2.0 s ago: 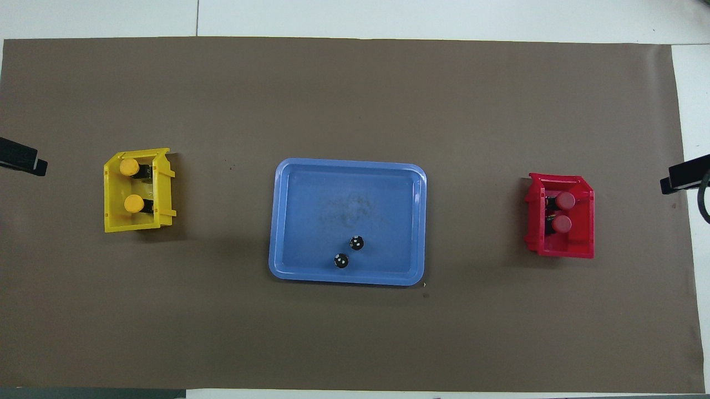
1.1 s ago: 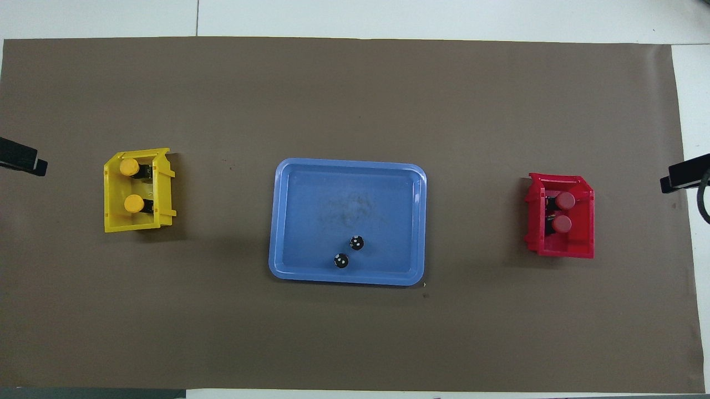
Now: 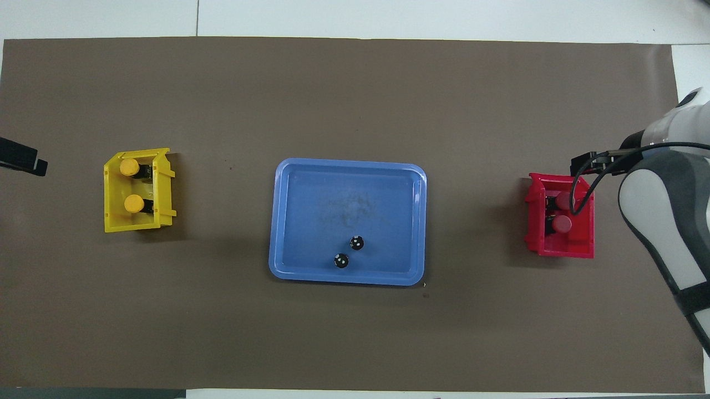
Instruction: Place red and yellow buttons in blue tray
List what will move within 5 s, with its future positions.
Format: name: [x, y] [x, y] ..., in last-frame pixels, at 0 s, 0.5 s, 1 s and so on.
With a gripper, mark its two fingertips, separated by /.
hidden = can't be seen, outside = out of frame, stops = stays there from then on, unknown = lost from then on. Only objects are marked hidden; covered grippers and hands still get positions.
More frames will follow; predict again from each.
red button: [561, 202] [561, 202] [561, 202] [561, 202] [561, 202] [565, 200] [487, 189] [401, 178] hidden hidden hidden
robot's left gripper: [37, 167]/outside [37, 167]/outside [37, 167]/outside [37, 167]/outside [36, 165]/outside [29, 165]/outside [29, 164]/outside [37, 157]/outside [88, 165]/[44, 166] [126, 155]/[92, 157] [139, 164]/[108, 166]
robot's right gripper: [613, 169]/[574, 170] [582, 182]/[552, 183] [578, 190]/[550, 191] [575, 196]/[548, 196] [574, 198]/[550, 199] [575, 198]/[557, 198] [580, 155]/[559, 156] [412, 165]/[392, 161] [374, 186]/[356, 183] [370, 191]/[352, 187] [403, 170]/[370, 165]

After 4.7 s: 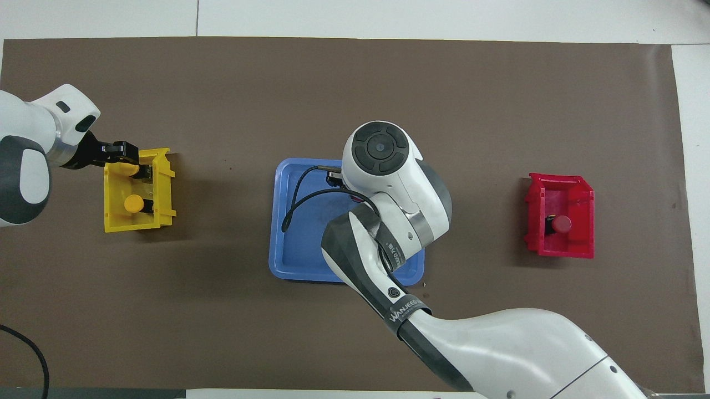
red button: [558, 224] hidden [558, 224] [558, 224] [558, 224] [558, 224] [558, 224] [560, 221] [552, 200] [432, 172] [405, 191]
yellow button: [135, 168] [135, 168] [134, 168] [213, 158] [280, 172] [324, 192] stops
robot's left gripper: [132, 158]/[100, 160] [140, 164]/[110, 166] [136, 165]/[118, 166] [195, 133]/[174, 134] [311, 177]/[292, 177] [328, 188]/[310, 188] [333, 186]/[292, 186] [205, 151]/[156, 161] [93, 154]/[43, 159] [128, 179]/[94, 182] [140, 197]/[107, 200]
robot's right gripper: [375, 191]/[348, 186] [448, 159]/[412, 156] [568, 198]/[531, 200] [600, 213]/[567, 216] [585, 213]/[556, 214] [576, 215]/[549, 216] [573, 219]/[546, 221] [569, 219]/[551, 220] [580, 186]/[559, 187] [439, 168]/[419, 165] [418, 184]/[400, 181]

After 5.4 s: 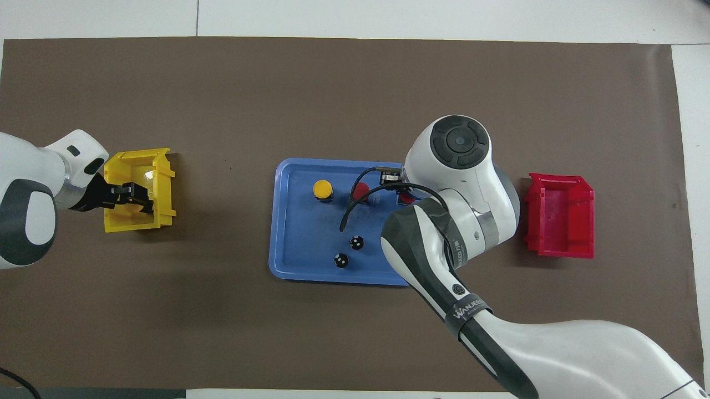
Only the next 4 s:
yellow button: [138, 204] [138, 204] [127, 188] [226, 182] [278, 192] [290, 199] stops
robot's left gripper: [143, 199]/[111, 203] [142, 201]/[118, 204] [128, 187]/[109, 188] [233, 166]/[213, 169] [286, 189]/[268, 192] [294, 194]/[276, 196] [301, 192]/[269, 196] [255, 170]/[206, 177] [121, 159]/[65, 158]
robot's right gripper: [417, 193]/[399, 190] [426, 190]/[396, 186] [554, 157]/[503, 148] outside/[651, 176] outside/[698, 178] outside/[690, 178] outside/[689, 178] outside/[689, 178] outside/[687, 184]

